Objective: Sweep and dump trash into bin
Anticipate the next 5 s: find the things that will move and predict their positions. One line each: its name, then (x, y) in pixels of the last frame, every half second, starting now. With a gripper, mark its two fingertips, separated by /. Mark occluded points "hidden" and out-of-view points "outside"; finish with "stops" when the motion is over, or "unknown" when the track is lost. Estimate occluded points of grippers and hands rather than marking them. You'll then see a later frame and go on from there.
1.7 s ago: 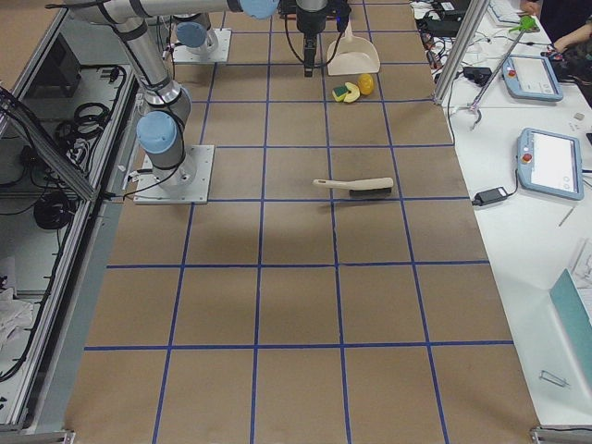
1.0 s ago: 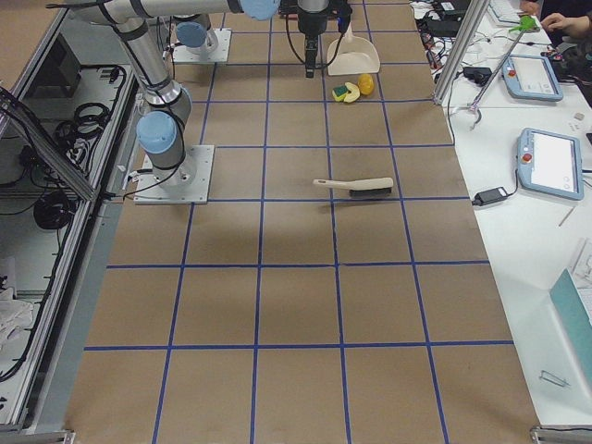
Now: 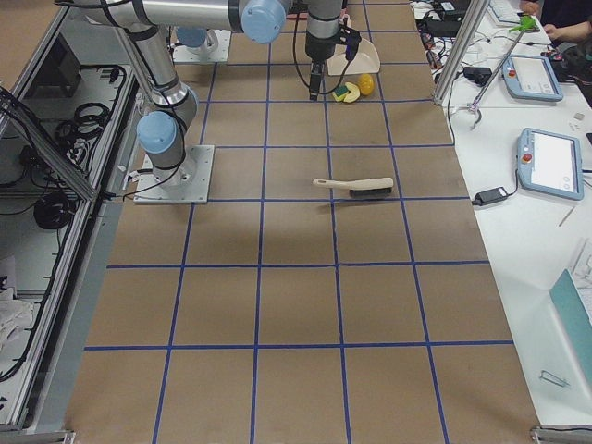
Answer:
robot's right gripper: (317, 79)/(313, 99) (322, 109)/(319, 131) (330, 136)/(328, 156) (332, 162)/(330, 183) (327, 172)/(325, 193) (325, 176)/(324, 197) (322, 176)/(323, 197) (322, 178)/(323, 196) (322, 185)/(322, 192) (323, 184)/(323, 190) (327, 175)/(327, 181)

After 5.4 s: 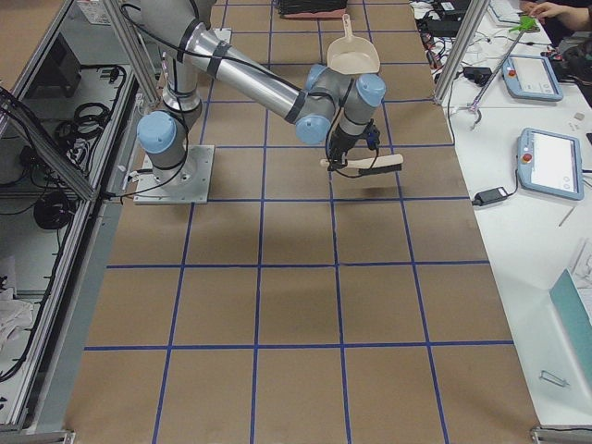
cream hand brush with black bristles: (370, 166) (371, 157) (371, 149) (371, 141) (369, 135) (366, 130) (363, 125) (360, 120) (357, 116) (354, 112) (352, 108)
robot's right gripper: (329, 164)/(330, 170) (331, 153)/(333, 159) (332, 151)/(333, 157) (329, 143)/(331, 149) (328, 135)/(329, 141) (326, 127)/(326, 132) (324, 121)/(324, 127) (322, 115)/(322, 120) (319, 109)/(319, 115) (317, 104)/(316, 109) (315, 100)/(314, 105)

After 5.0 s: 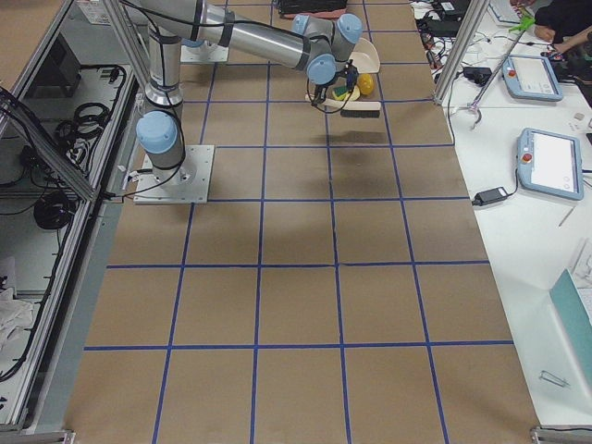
robot's left gripper: outside outside outside outside outside (351, 2)/(332, 6) (359, 21)/(340, 21) (360, 25)/(341, 24) (358, 25)/(341, 25) (355, 26)/(343, 26) (353, 27)/(346, 27)

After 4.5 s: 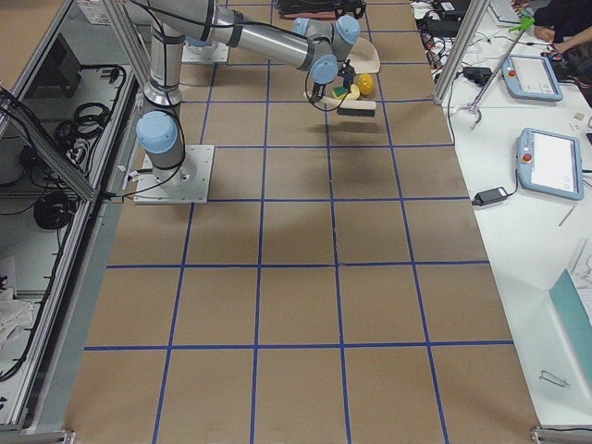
cream hand brush with black bristles: (348, 106) (347, 106) (345, 106) (344, 105) (343, 103) (341, 101) (339, 100) (341, 95) (345, 90) (348, 88) (350, 87)
green and yellow sponge: (340, 92) (340, 92) (340, 92) (340, 92) (341, 92) (341, 91) (341, 91) (342, 88) (344, 84) stops
robot's right gripper: (313, 97)/(312, 102) (311, 95)/(311, 100) (311, 96)/(310, 101) (310, 96)/(309, 101) (309, 95)/(308, 99) (307, 91)/(306, 96) (306, 89)/(305, 94) (307, 84)/(306, 89) (312, 78)/(311, 83) (315, 78)/(314, 82) (317, 77)/(316, 82)

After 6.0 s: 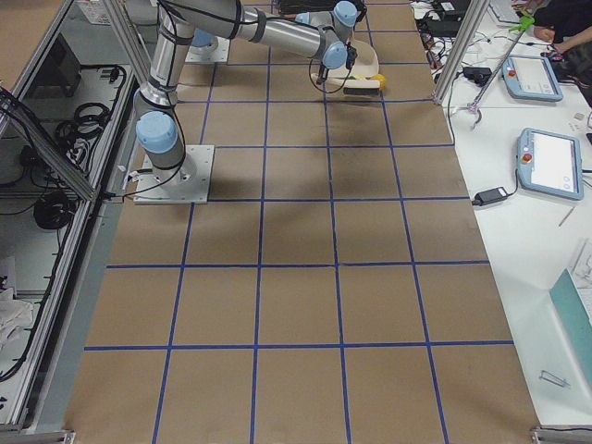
cream hand brush with black bristles: (354, 86) (357, 85) (358, 85) (360, 85) (362, 86) (363, 85) (365, 84) (363, 80) (360, 74) (354, 69) (346, 65)
yellow lemon-like lump: (377, 81) (377, 81) (377, 81) (376, 81) (376, 81) (376, 80) (376, 78) hidden hidden hidden (371, 64)
robot's right gripper: (320, 78)/(319, 83) (322, 78)/(321, 83) (323, 79)/(322, 84) (324, 80)/(323, 85) (329, 83)/(329, 88) (331, 83)/(331, 88) (332, 80)/(331, 85) (330, 77)/(329, 82) (327, 69)/(326, 74) (324, 60)/(322, 65) (317, 50)/(315, 55)

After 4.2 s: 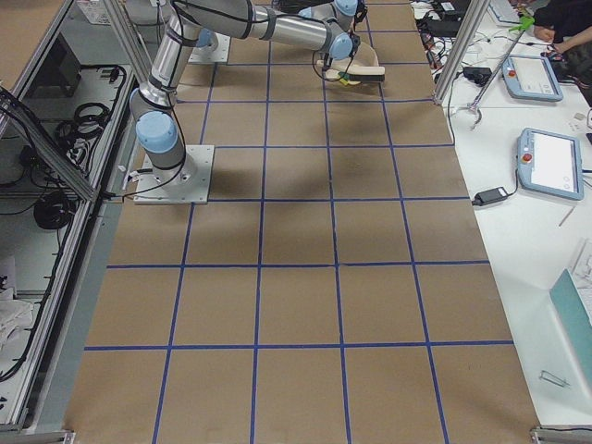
cream hand brush with black bristles: (359, 72) (351, 68) (347, 65) (349, 65) (352, 65) (353, 67) (352, 71) (352, 75) stops
green and yellow sponge: (344, 79) (344, 78) (342, 76) (340, 74) (337, 72) (335, 70) stops
robot's right gripper: (326, 65)/(325, 70) (322, 56)/(320, 61) (314, 44)/(311, 49) (313, 39)/(310, 44) (317, 54)/(315, 59) (319, 62)/(318, 67) (321, 66)/(320, 71) (319, 70)/(318, 74) (315, 74)/(315, 79) (315, 74)/(314, 78) (314, 68)/(313, 73)

